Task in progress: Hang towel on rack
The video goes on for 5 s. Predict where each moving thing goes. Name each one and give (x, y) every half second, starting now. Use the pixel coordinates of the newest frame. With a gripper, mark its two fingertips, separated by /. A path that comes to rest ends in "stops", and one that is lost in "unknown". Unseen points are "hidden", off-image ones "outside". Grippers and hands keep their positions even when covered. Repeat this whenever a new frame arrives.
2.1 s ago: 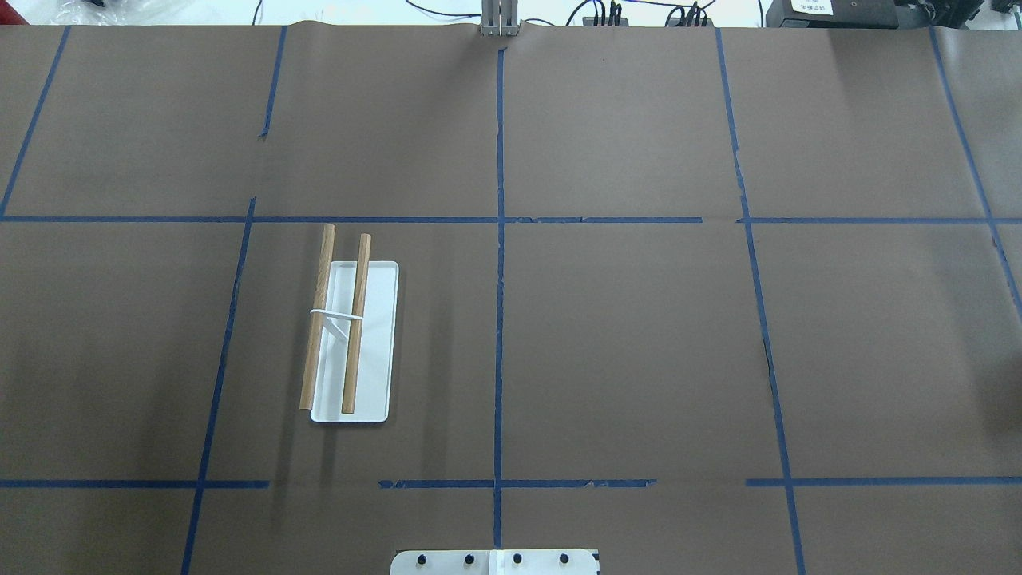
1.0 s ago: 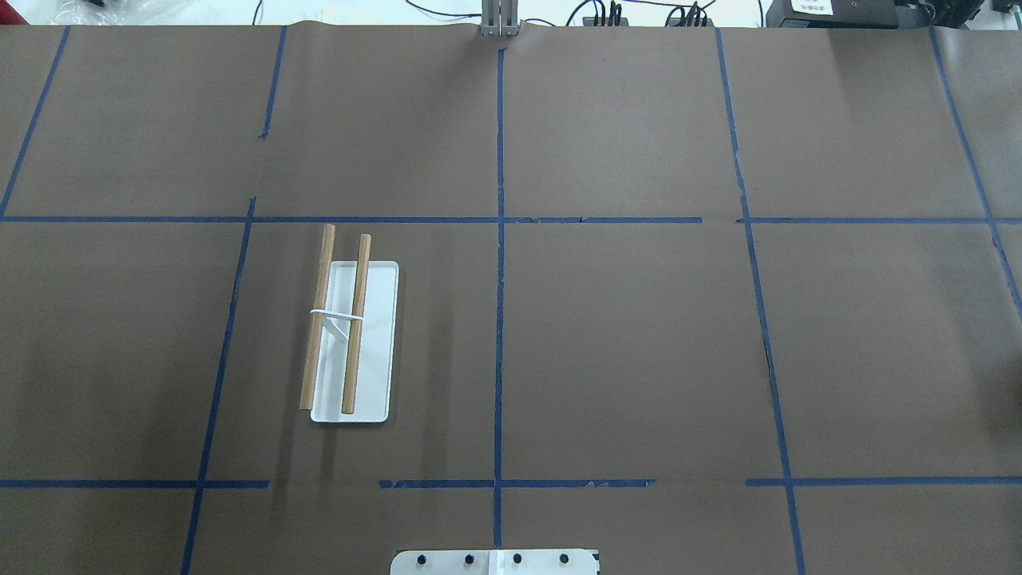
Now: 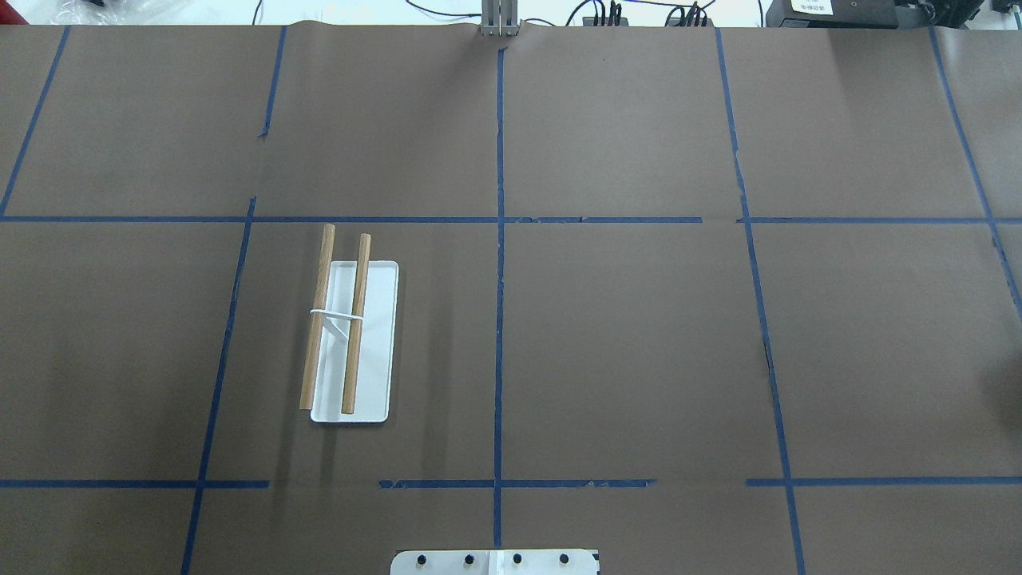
purple towel: hidden hidden hidden hidden hidden hidden (877, 81) (720, 51) (599, 52) (540, 71) (530, 70)
robot's left gripper: outside outside outside outside outside outside outside (73, 29)/(119, 7) (195, 54)/outside (330, 114)/(358, 39) (416, 154)/(438, 73)
robot's right gripper: outside outside outside outside outside outside (879, 57)/(885, 56) (711, 30)/(717, 32) (611, 20)/(616, 25) (545, 60)/(550, 65) (541, 56)/(546, 61)

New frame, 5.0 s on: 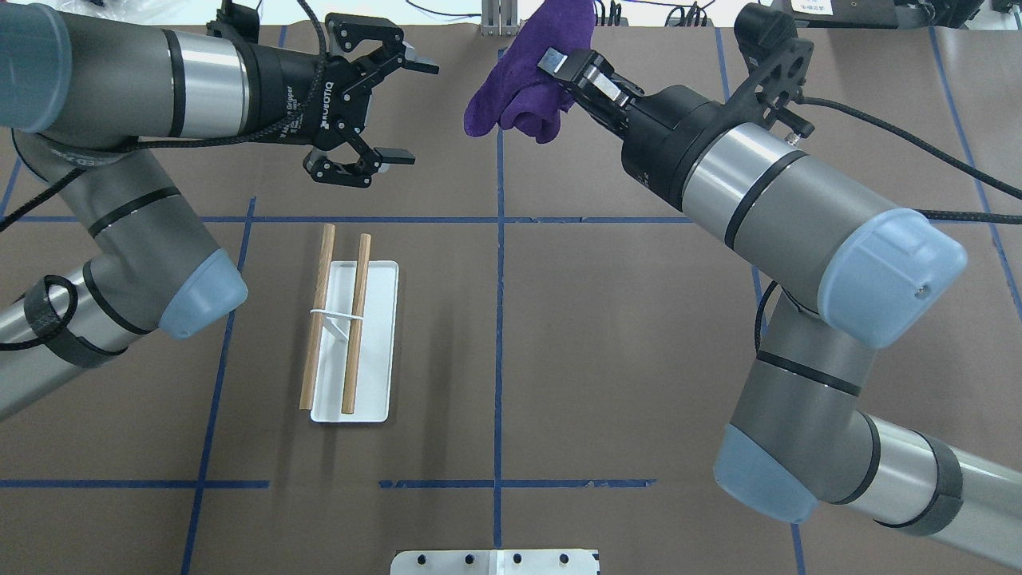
purple towel: (530, 70) (529, 64) (527, 69) (525, 75) (524, 80) (522, 85) (526, 85) (530, 85) (534, 84) (504, 125) (467, 191)
robot's left gripper: (412, 153)/(434, 72) (451, 172)/(473, 91) (466, 164)/(488, 82) (470, 157)/(492, 73) (473, 154)/(494, 74) (475, 152)/(495, 75) (480, 147)/(497, 80) (494, 114)/(494, 112) stops
robot's right gripper: (542, 57)/(546, 62) (542, 47)/(547, 52) (537, 51)/(542, 57) (535, 60)/(539, 65) (533, 64)/(538, 70) (528, 69)/(533, 74) (525, 72)/(530, 77) (525, 71)/(530, 76) (527, 69)/(531, 75) (521, 53)/(547, 88) (523, 48)/(563, 102)

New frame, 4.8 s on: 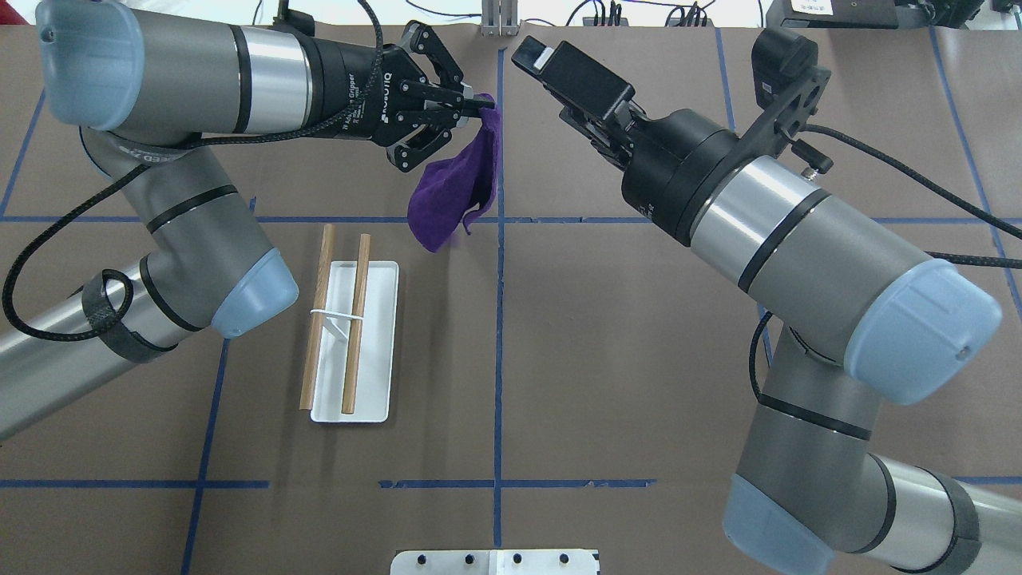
purple towel: (457, 185) (486, 203) (461, 204) (460, 204) (461, 253) (445, 304) (401, 309) (363, 312) (343, 310) (341, 307) (363, 311)
robot's left gripper: (489, 109)/(489, 106) (482, 111)/(483, 109) (464, 105)/(465, 102) (440, 89)/(441, 86) (435, 178)/(436, 175) (400, 227)/(402, 225) (331, 247)/(333, 246) (261, 268)/(262, 267) (212, 276)/(213, 275) (204, 282)/(206, 281) (178, 289)/(226, 276)
robot's right gripper: (521, 47)/(561, 102) (537, 56)/(576, 109) (576, 65)/(617, 111) (658, 71)/(714, 95) (753, 117)/(820, 116) (840, 139)/(909, 124) (887, 147)/(954, 125) (914, 153)/(981, 128) (916, 155)/(983, 131) (919, 162)/(985, 139) (933, 178)/(999, 156)

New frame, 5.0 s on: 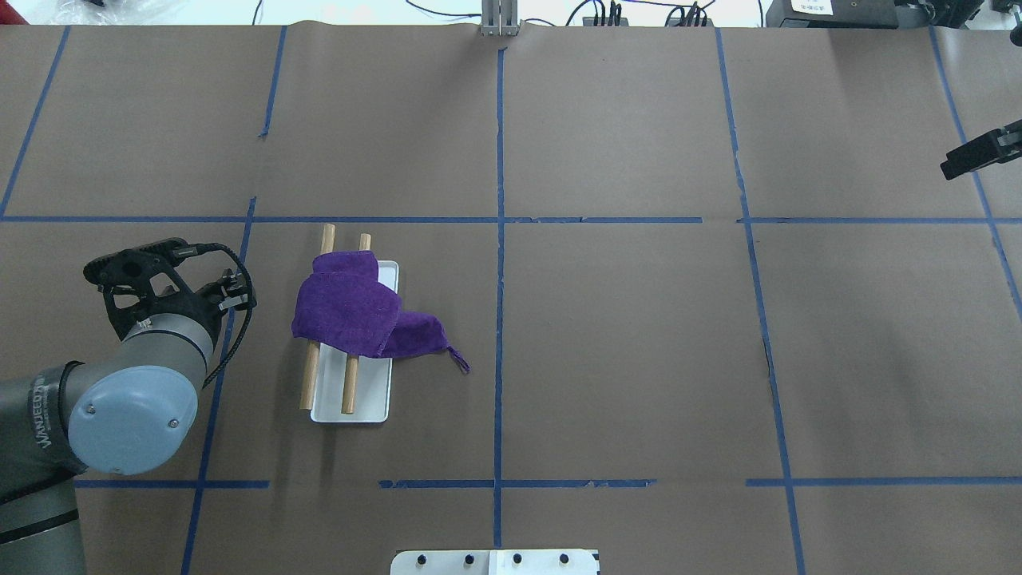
robot's left gripper: (180, 289)/(225, 276) (145, 295)/(221, 292) (93, 241)/(173, 256) (55, 171)/(130, 196) outside/(11, 171) outside outside outside outside outside outside
robot's right gripper: (931, 175)/(997, 153) (990, 226)/outside outside outside outside outside outside outside outside outside outside

